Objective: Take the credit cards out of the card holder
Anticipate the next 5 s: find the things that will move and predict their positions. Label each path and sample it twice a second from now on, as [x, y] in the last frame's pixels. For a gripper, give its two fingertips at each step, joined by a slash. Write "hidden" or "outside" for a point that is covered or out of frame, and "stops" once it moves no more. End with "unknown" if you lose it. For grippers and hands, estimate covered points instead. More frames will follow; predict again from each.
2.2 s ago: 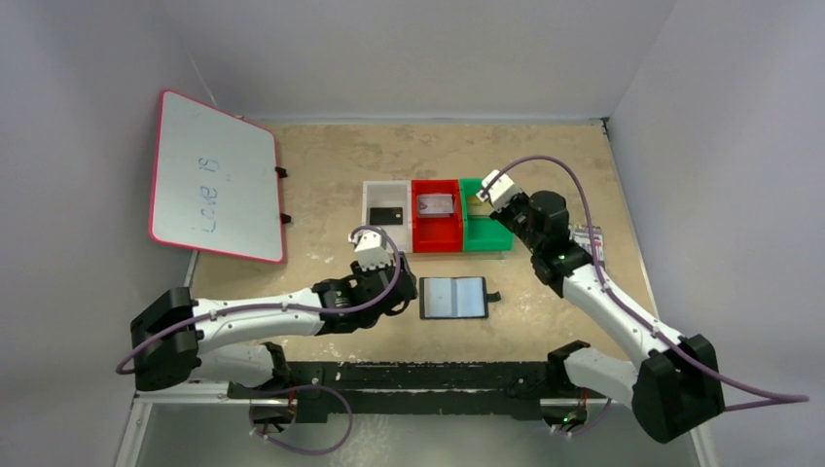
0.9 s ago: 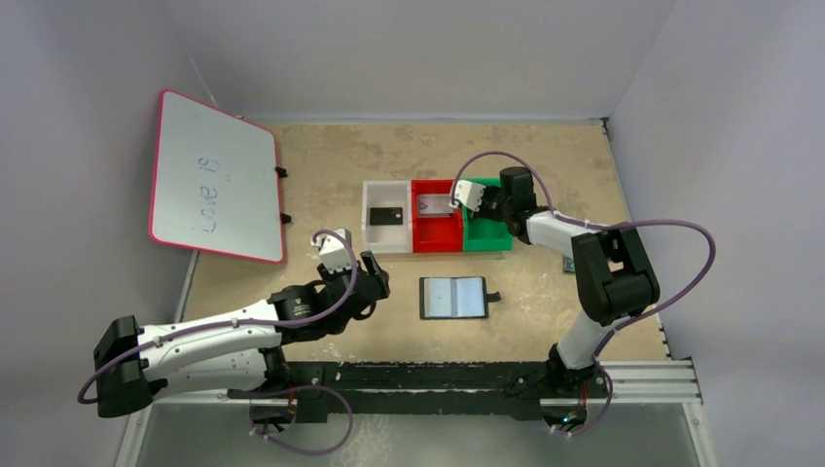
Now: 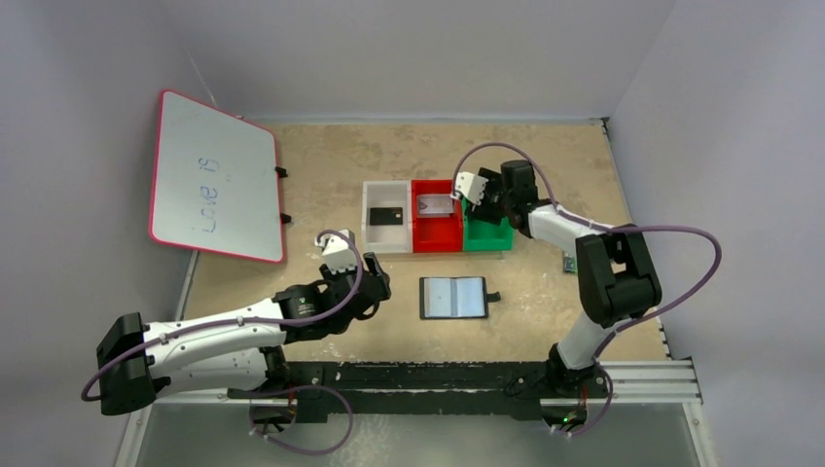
black card holder: [454, 298] [454, 298] [454, 298] [453, 298] [447, 297] [441, 295] [435, 297] [429, 298] [433, 298] [440, 298] [447, 298]
robot's left gripper: [363, 282]/[386, 276] [363, 283]/[386, 277] [365, 284]/[387, 276] [374, 290]/[396, 283] [369, 288]/[390, 280] [357, 284]/[378, 275] [355, 285]/[376, 276] [357, 285]/[378, 276] [383, 286]/[403, 278] [416, 289]/[436, 283] [429, 290]/[448, 284]
robot's right gripper: [484, 203]/[493, 178] [488, 185]/[509, 181] [453, 271]/[463, 270] [436, 292]/[448, 292] [416, 291]/[437, 289] [412, 301]/[440, 295] [416, 303]/[437, 298] [416, 303]/[425, 302] [427, 299]/[435, 301] [435, 297]/[442, 300] [438, 299]/[447, 303]

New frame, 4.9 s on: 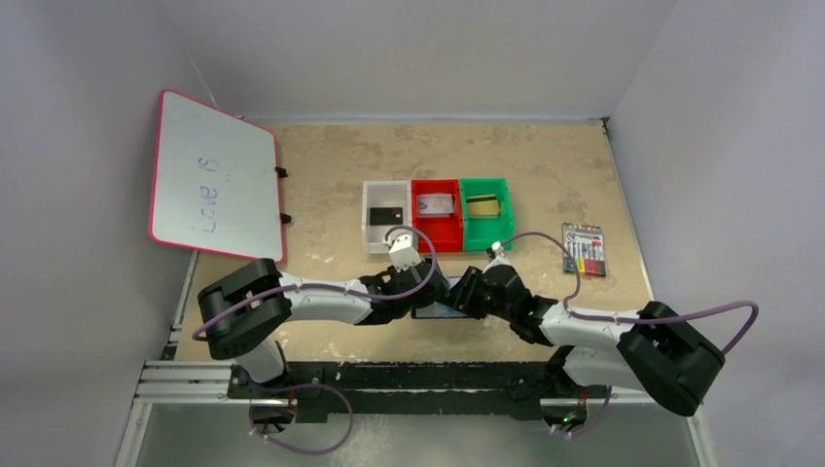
robot's left gripper: [428, 290]/[447, 284] [437, 287]/[455, 280] [456, 291]/[473, 285] [475, 282]/[493, 277] [477, 273]/[495, 268] [482, 275]/[500, 271] [420, 273]/[441, 269] [414, 286]/[434, 284] [422, 291]/[437, 291] [427, 289]/[431, 289] [431, 292]/[432, 292]
robot's right gripper: [438, 298]/[446, 302] [449, 293]/[472, 303] [481, 280]/[503, 297] [500, 271]/[517, 290] [504, 272]/[519, 288] [506, 271]/[519, 284] [448, 288]/[459, 292] [448, 287]/[457, 291] [446, 291]/[452, 294] [444, 291]/[451, 295] [450, 296]/[453, 299]

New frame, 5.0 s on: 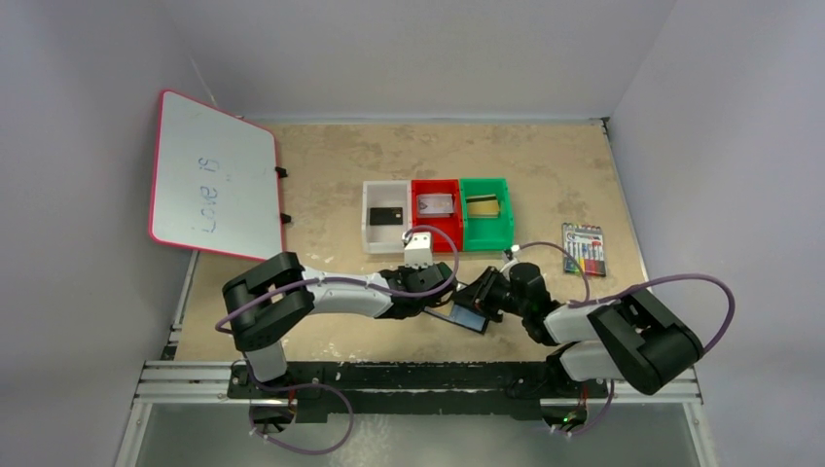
second gold card: [446, 299] [452, 300] [454, 301] [457, 301] [460, 302] [457, 302] [455, 301] [452, 301] [457, 298] [465, 295] [473, 288]
robot's right gripper: [450, 296]/[453, 298] [455, 293]/[455, 293] [458, 296]/[460, 298] [463, 296]/[463, 296] [465, 298]/[466, 299] [467, 300]/[467, 300] [462, 301]/[465, 303] [456, 298]/[458, 299] [458, 295]/[458, 295] [467, 299]/[467, 299] [479, 287]/[479, 287]

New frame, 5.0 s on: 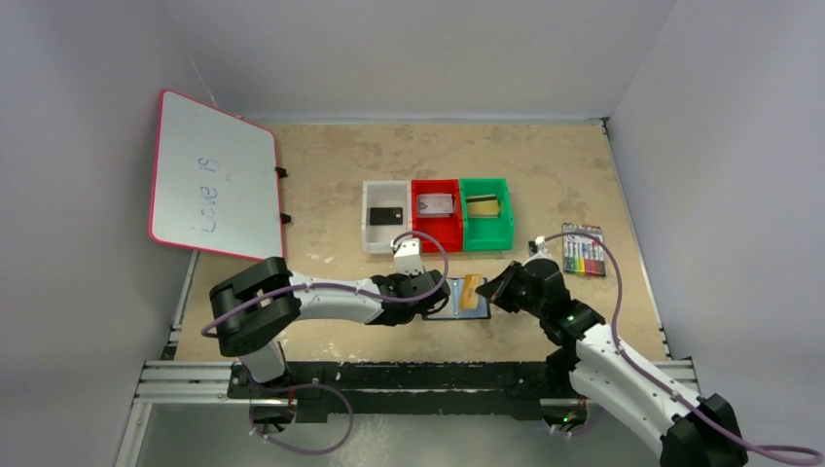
second gold card: [472, 292] [486, 246] [479, 211] [478, 212] hidden hidden hidden hidden [483, 204] stops
robot's left gripper: [423, 296]/[423, 296] [421, 296]/[421, 296] [416, 294]/[416, 294] [401, 285]/[403, 285] [385, 282]/[387, 281] [377, 281]/[379, 281] [375, 281]/[377, 281] [375, 282]/[377, 282] [374, 284]/[377, 283] [368, 285]/[383, 279] [363, 286]/[385, 277]
robot's right gripper: [478, 288]/[478, 288] [501, 238]/[501, 238] [497, 205]/[497, 205] [492, 193]/[492, 193] [486, 201]/[486, 201] [484, 192]/[484, 192] [481, 199]/[482, 195] [482, 204]/[484, 195] [495, 165]/[520, 154] [477, 231]/[502, 231] [436, 280]/[460, 277]

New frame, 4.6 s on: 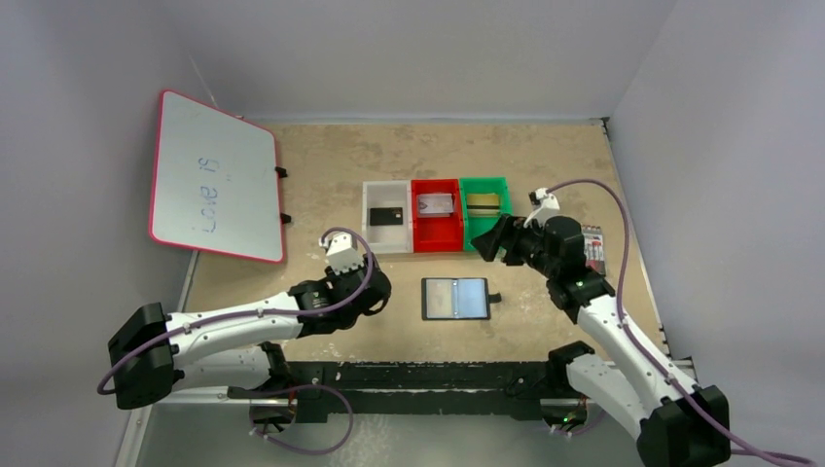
robot's left gripper: [366, 285]/[384, 279] [363, 285]/[384, 276] [355, 282]/[376, 272] [352, 285]/[373, 274] [353, 286]/[374, 276] [362, 290]/[383, 282] [399, 283]/[419, 276] [440, 278]/[459, 273] [466, 280]/[481, 276] [476, 287]/[489, 283] [443, 260]/[458, 255]
robot's right gripper: [473, 239]/[497, 238] [434, 286]/[457, 282] [424, 303]/[447, 299] [427, 307]/[447, 303] [433, 301]/[435, 301] [442, 294]/[442, 294] [447, 284]/[447, 284] [453, 292]/[453, 292] [472, 286]/[483, 293] [492, 278]/[501, 286] [463, 281]/[470, 284]

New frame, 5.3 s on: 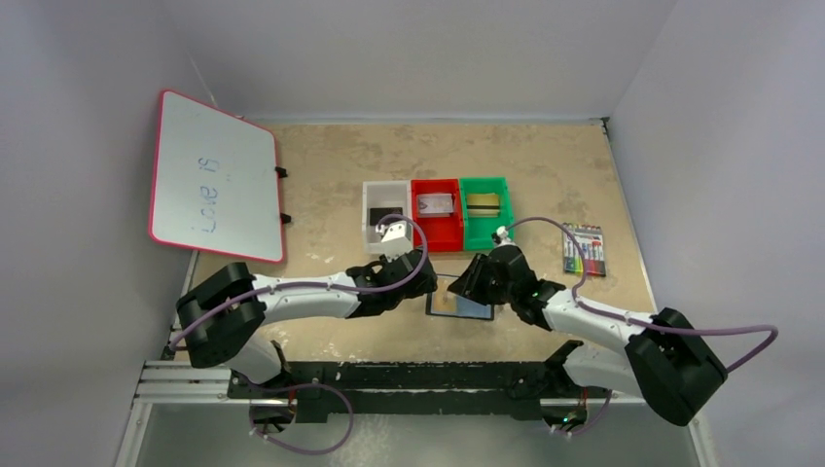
robot's left gripper: [418, 280]/[435, 276] [421, 292]/[438, 291] [430, 293]/[432, 293] stops
robot's right gripper: [448, 286]/[455, 289] [451, 290]/[456, 293] [448, 290]/[451, 292] [452, 293]/[453, 294] [451, 290]/[452, 290] [450, 294]/[451, 295] [452, 295]/[453, 296] [454, 294]/[455, 295] [456, 293]/[457, 294] [461, 298]/[461, 298] [466, 301]/[466, 301]

